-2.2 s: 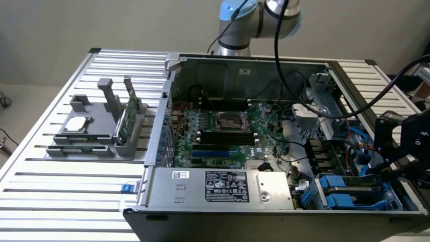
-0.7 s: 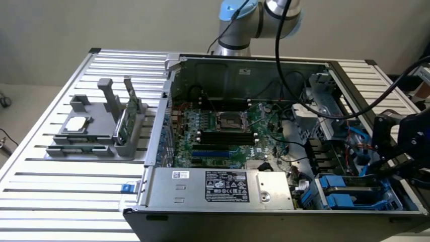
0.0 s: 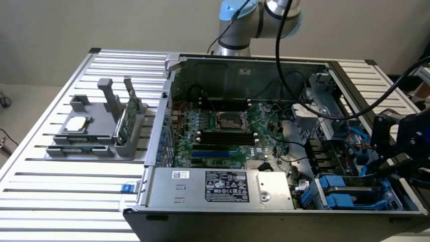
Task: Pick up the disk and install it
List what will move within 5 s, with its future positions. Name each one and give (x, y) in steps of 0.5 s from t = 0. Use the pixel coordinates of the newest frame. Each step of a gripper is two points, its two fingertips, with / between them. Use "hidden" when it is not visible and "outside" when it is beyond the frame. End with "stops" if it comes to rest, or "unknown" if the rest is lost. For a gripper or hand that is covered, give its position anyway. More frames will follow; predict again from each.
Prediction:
gripper: (373, 175)/(367, 168) (372, 172)/(369, 169) (372, 172)/(369, 169) (372, 170)/(369, 166) (371, 169)/(369, 166) (365, 169)/(362, 166) (360, 170)/(357, 166) (360, 170)/(357, 167) (361, 171)/(358, 167) stops

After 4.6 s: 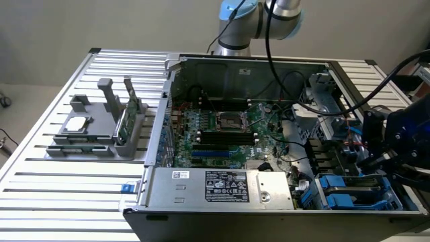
gripper: (362, 172)/(360, 168) (363, 173)/(360, 170) (364, 175)/(361, 172) (364, 176)/(362, 172) (365, 177)/(362, 173) (363, 179)/(361, 176) stops

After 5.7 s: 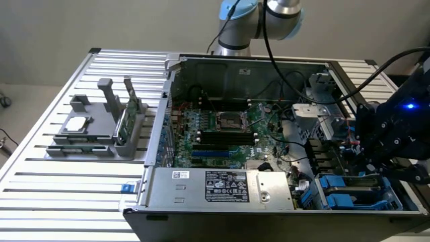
gripper: (355, 170)/(353, 167) (356, 171)/(354, 167) (357, 172)/(355, 169) (359, 176)/(357, 172) (361, 179)/(359, 176) stops

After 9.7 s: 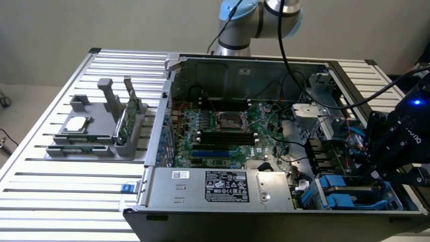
gripper: (360, 181)/(358, 177) (359, 181)/(358, 177) (359, 181)/(358, 177) (360, 183)/(357, 175) (362, 184)/(357, 173) (368, 179)/(363, 168) (368, 177)/(362, 166) (358, 177)/(353, 166) (352, 175)/(347, 164) (349, 173)/(344, 162) (349, 173)/(344, 162)

